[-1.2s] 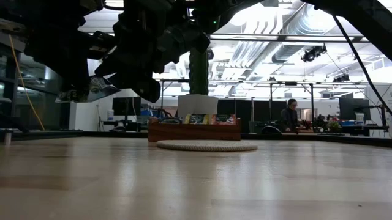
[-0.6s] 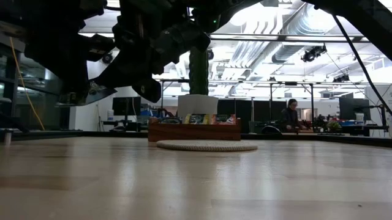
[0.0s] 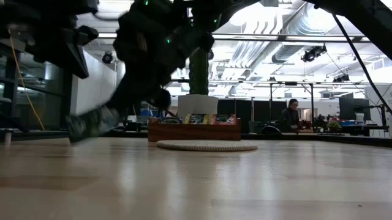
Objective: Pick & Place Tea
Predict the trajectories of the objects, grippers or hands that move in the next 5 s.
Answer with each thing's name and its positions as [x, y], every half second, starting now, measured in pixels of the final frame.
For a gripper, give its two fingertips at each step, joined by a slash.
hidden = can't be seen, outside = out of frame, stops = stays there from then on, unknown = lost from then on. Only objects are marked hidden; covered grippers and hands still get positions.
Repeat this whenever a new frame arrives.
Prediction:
dark tea packet: [93, 124] [108, 64] [116, 28] hidden hidden hidden hidden hidden hidden [168, 34] [170, 81]
robot's left gripper: [89, 64]/[89, 64] [84, 53]/[84, 53] [91, 33]/[91, 33] outside outside outside outside outside outside [172, 12]/[172, 12] [181, 67]/[181, 67]
robot's right gripper: [112, 104]/[112, 104] [112, 70]/[112, 70] [155, 13]/[155, 13] outside outside outside outside outside outside outside outside

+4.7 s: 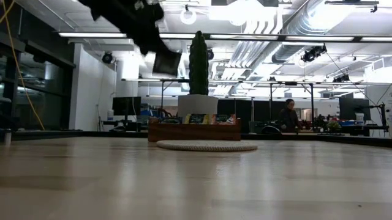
dark tea packet: [167, 63] [172, 93] [171, 106] [170, 110] [170, 115] [170, 121] stops
robot's left gripper: [174, 40]/[174, 40] [179, 80]/[179, 80] [178, 90]/[178, 90] [177, 94]/[177, 94] [175, 99]/[175, 99] [175, 100]/[176, 98] [172, 77]/[173, 75] [140, 48]/[141, 47] [107, 52]/[107, 52] [106, 67]/[106, 67] [106, 67]/[105, 67]
robot's right gripper: outside outside outside outside outside outside outside outside/[294, 2] [298, 39]/[300, 50] [289, 61]/[290, 70] [293, 78]/[293, 84]

